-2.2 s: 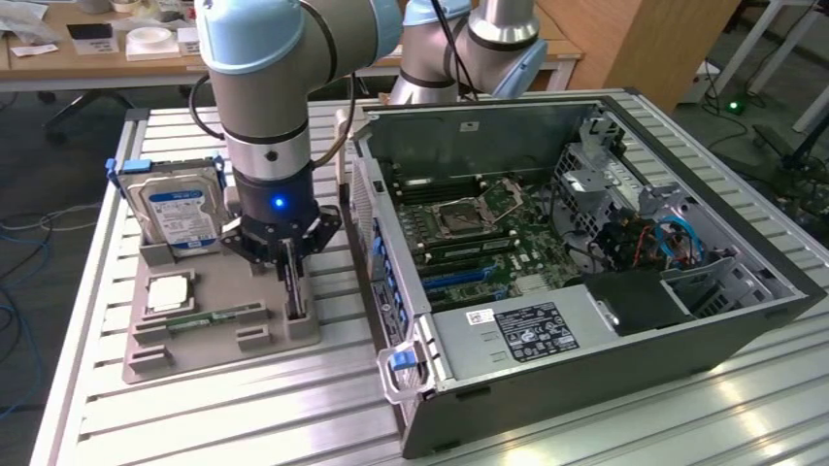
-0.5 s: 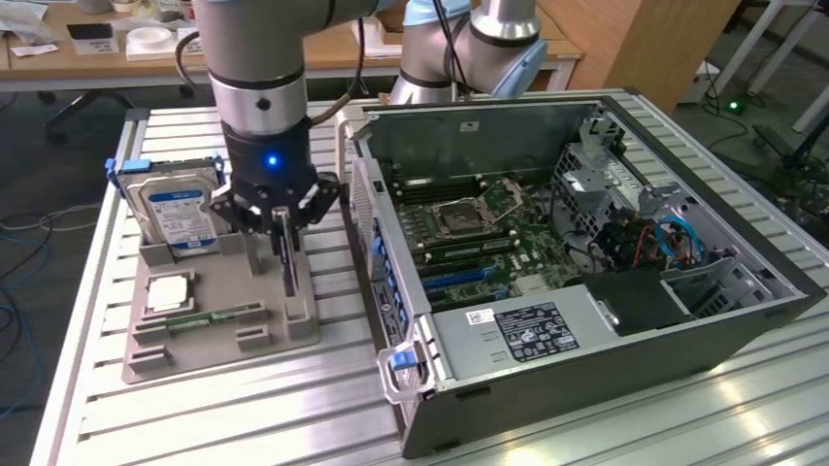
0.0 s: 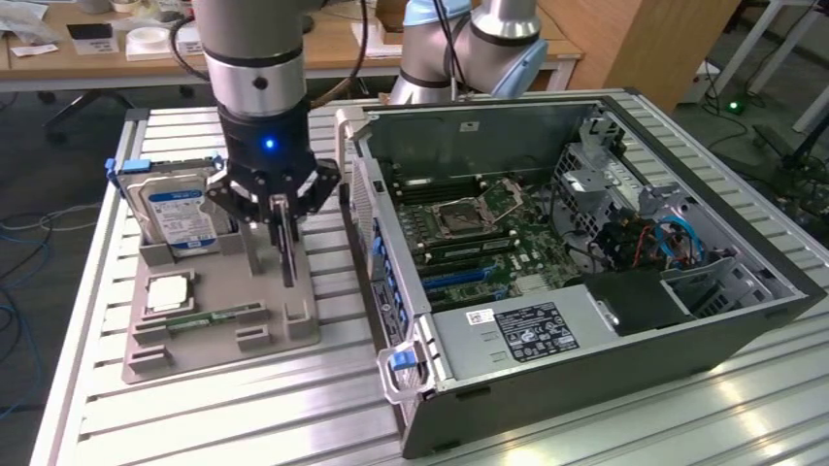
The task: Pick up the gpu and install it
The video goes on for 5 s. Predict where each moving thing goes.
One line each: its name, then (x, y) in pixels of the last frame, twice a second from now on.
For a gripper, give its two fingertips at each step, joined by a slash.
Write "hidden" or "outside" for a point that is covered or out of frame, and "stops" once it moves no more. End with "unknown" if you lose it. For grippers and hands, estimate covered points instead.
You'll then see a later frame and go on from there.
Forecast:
graphics card: (284, 237) (282, 227) (281, 223) (281, 223) (280, 217) (279, 210) (278, 204) (276, 195) (275, 183) (273, 170) (271, 157)
gripper: (291, 235)/(276, 238) (290, 225)/(274, 227) (290, 223)/(273, 225) (290, 223)/(273, 225) (290, 222)/(273, 224) (289, 216)/(272, 219) (287, 207)/(270, 209) (286, 196)/(268, 198) (284, 184)/(266, 186) (282, 170)/(264, 172) (280, 158)/(261, 159)

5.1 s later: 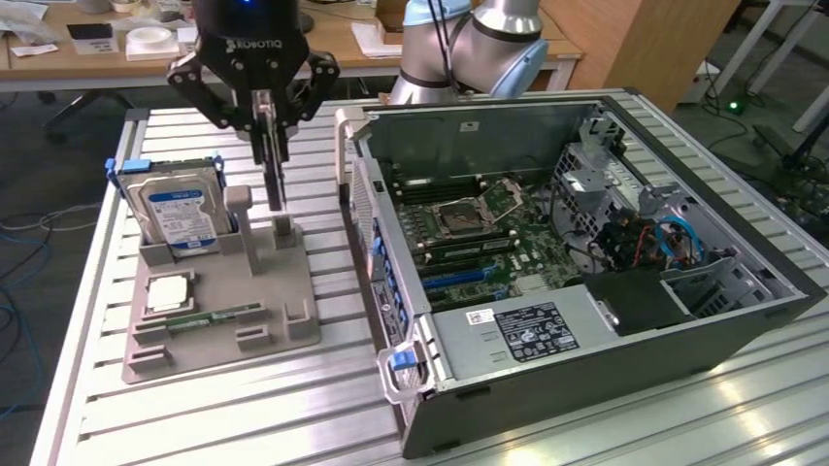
graphics card: (271, 154) (272, 153) (273, 153) (275, 152) (278, 151) (288, 150) (298, 150) (308, 149) (323, 148) (335, 147) (347, 146)
gripper: (280, 156)/(261, 158) (280, 156)/(261, 158) (280, 156)/(261, 158) (281, 156)/(262, 158) (291, 156)/(272, 157) (301, 156)/(282, 157) (308, 154)/(290, 156) (318, 154)/(300, 155) (330, 153)/(312, 154) (343, 152)/(325, 153) (353, 152)/(336, 154)

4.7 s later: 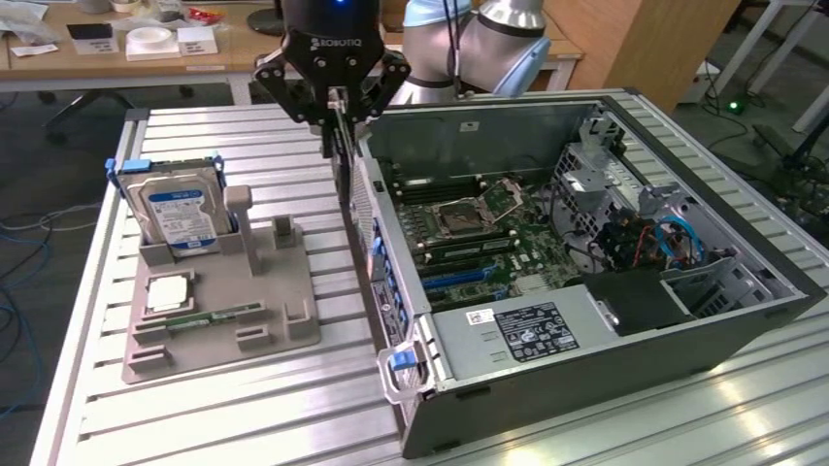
graphics card: (341, 146) (351, 146) (363, 146) (377, 145) (392, 144) (408, 143) (425, 141) (440, 140) (454, 140) (468, 139) (483, 138)
gripper: (347, 152)/(330, 153) (357, 152)/(339, 154) (368, 151)/(351, 153) (381, 150)/(365, 152) (397, 149)/(380, 150) (412, 148)/(396, 149) (427, 147)/(411, 148) (440, 146)/(425, 147) (455, 145)/(439, 146) (469, 144)/(454, 145) (483, 142)/(469, 144)

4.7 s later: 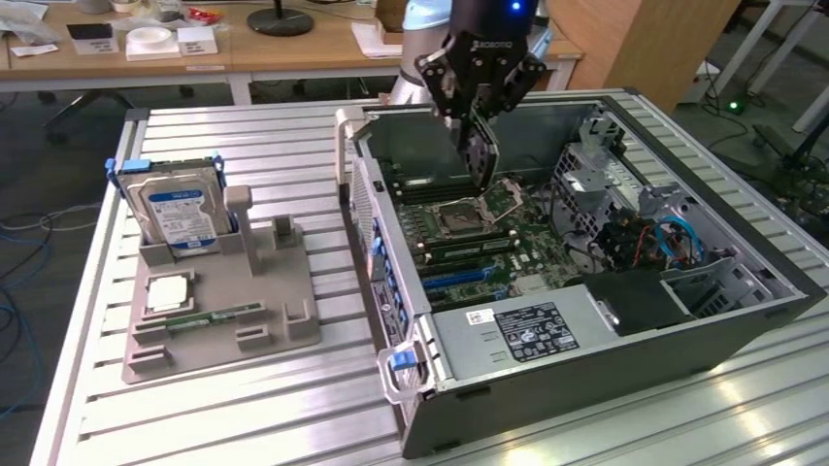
graphics card: (474, 138) (489, 137) (503, 136) (515, 135) (526, 134) (533, 133) stops
gripper: (475, 143)/(460, 144) (489, 142)/(474, 143) (502, 140)/(488, 141) (515, 138)/(502, 139) (525, 138)/(512, 139) (531, 138)/(518, 139) stops

